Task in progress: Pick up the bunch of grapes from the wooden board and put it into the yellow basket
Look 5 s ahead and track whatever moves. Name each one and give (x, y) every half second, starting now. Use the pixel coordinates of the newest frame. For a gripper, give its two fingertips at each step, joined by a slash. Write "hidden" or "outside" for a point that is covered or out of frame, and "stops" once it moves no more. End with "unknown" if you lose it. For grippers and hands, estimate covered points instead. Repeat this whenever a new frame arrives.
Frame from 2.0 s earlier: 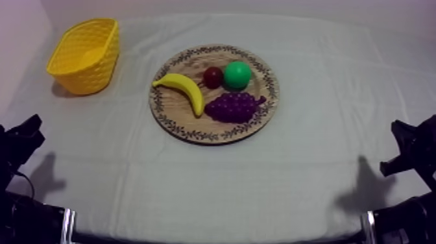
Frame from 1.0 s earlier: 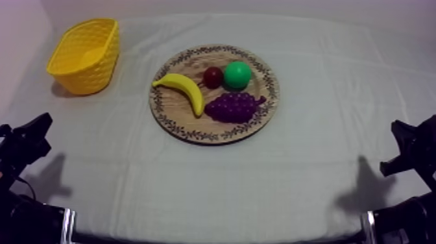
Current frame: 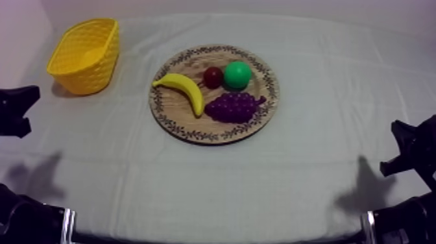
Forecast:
robot's left gripper: (36, 98)/(36, 98) (44, 67)/(44, 67) (82, 40)/(82, 40) (155, 41)/(155, 41) (217, 60)/(218, 60) (217, 55)/(226, 83) (223, 56)/(237, 99) (228, 73)/(242, 111) (228, 82)/(243, 116) (227, 85)/(243, 117) (227, 94)/(241, 124)

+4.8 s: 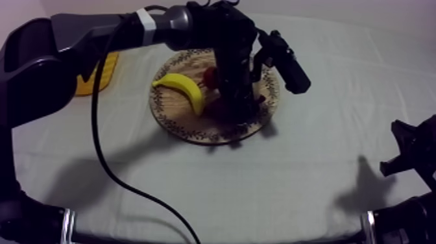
purple bunch of grapes: (234, 108) (234, 108) (235, 86) (236, 58) (189, 28) (130, 5) (91, 7) (77, 20) (87, 46) (91, 58) (90, 59)
robot's left gripper: (228, 91)/(242, 122) (227, 97)/(240, 122) (230, 79)/(245, 107) (227, 47)/(245, 78) (180, 12)/(201, 33) (119, 2)/(142, 11) (71, 5)/(95, 7) (64, 19)/(88, 18) (73, 41)/(97, 41) (63, 46)/(95, 41) (57, 34)/(83, 29)

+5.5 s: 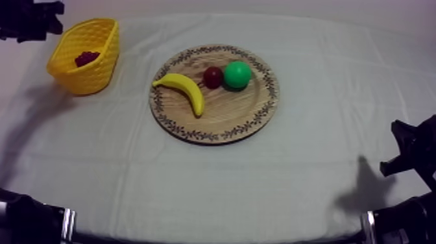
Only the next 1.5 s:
robot's left gripper: (42, 37)/(60, 34) (33, 79)/(41, 79) (35, 120)/(35, 120) (35, 128)/(35, 128)

